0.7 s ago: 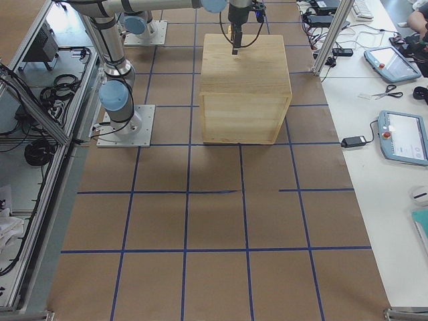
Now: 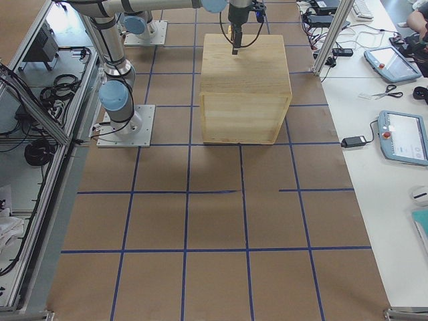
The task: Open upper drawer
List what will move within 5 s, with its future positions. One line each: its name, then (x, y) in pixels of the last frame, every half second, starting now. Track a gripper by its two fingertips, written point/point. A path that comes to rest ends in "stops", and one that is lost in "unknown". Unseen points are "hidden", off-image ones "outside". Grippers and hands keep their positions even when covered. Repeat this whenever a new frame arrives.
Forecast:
robot's left gripper: outside outside outside outside (253, 19)/(256, 24) (252, 33)/(256, 38) (247, 38)/(252, 42) (244, 42)/(249, 46) (244, 43)/(247, 48) (243, 44)/(246, 49) (244, 40)/(245, 47)

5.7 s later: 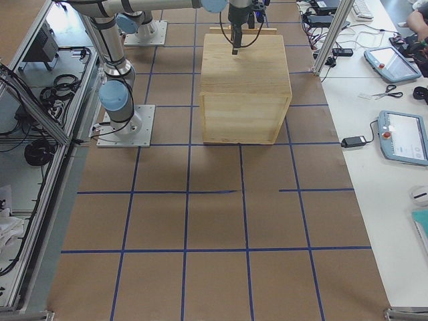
robot's left gripper: (250, 31)/(250, 37) (250, 24)/(251, 31) (250, 20)/(252, 27) (246, 20)/(248, 27) (244, 23)/(247, 29) (244, 22)/(246, 28) (242, 1)/(243, 7) outside outside stops

